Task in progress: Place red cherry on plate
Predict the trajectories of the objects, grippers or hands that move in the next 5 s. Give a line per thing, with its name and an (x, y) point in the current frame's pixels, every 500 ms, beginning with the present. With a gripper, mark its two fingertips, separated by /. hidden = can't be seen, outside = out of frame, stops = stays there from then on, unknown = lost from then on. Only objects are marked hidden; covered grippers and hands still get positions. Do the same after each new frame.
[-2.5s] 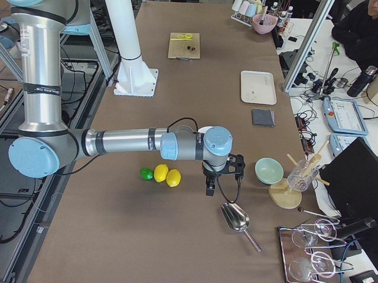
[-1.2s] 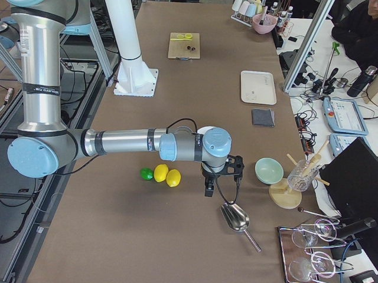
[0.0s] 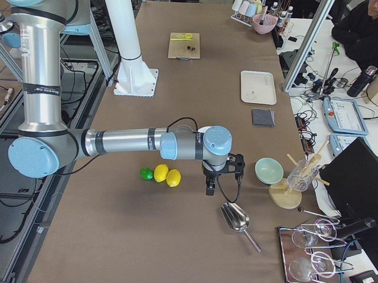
round cream plate: (211, 141) (211, 141) (211, 141) (211, 141) (211, 141) (211, 141) (211, 141) (210, 139) (210, 132) (214, 113) (217, 93)
robot's right gripper: (211, 170)/(209, 190) (212, 170)/(211, 190) (212, 170)/(213, 191) (218, 156)/(221, 175) (223, 142)/(227, 159) (220, 147)/(222, 162) (213, 146)/(215, 160) (211, 152)/(212, 156) (213, 145)/(214, 146) (225, 125)/(225, 126) (223, 104)/(223, 105)

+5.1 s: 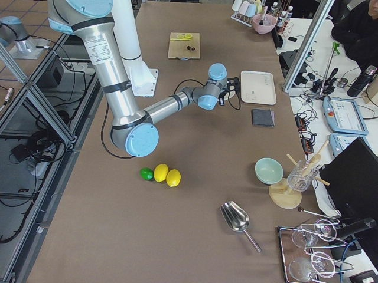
round cream plate: (217, 91) (216, 85) (214, 79) (214, 77) (214, 80) stops
robot's left gripper: outside outside outside outside/(241, 1) (230, 11)/(232, 11) (219, 23)/(221, 25) (205, 28)/(205, 34) (201, 36)/(200, 42) (199, 41)/(198, 47) (195, 42)/(194, 48) (193, 44)/(192, 49)
robot's right gripper: (222, 101)/(222, 102) (209, 84)/(209, 85) (208, 83)/(208, 84) (213, 85)/(213, 86) (215, 81)/(214, 90) (218, 81)/(217, 93) (223, 86)/(221, 98) (224, 87)/(223, 100) stops

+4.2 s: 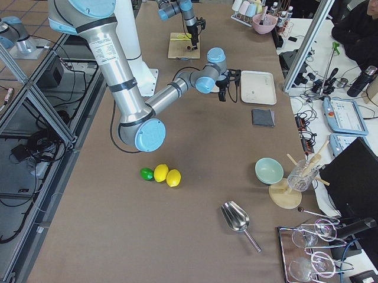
robot's left gripper: (197, 41)/(195, 48) (194, 44)/(193, 49) (194, 45)/(192, 49) (193, 47)/(193, 48) (198, 44)/(198, 45) (210, 52)/(210, 52) (215, 61)/(215, 61) (213, 71)/(213, 71) (214, 76)/(214, 77) (215, 70)/(216, 76) (225, 58)/(226, 64)

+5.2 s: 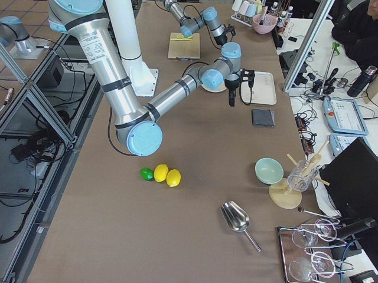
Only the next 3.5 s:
robot's left gripper: (229, 51)/(229, 58) (237, 38)/(238, 44) (237, 31)/(237, 37) (233, 5)/(231, 11) outside outside outside outside
robot's right gripper: (234, 93)/(233, 106) (238, 116)/(240, 129) (224, 149)/(229, 166) (207, 175)/(211, 195) (200, 185)/(202, 207) (193, 189)/(194, 211) (204, 183)/(207, 204) (212, 175)/(215, 196)

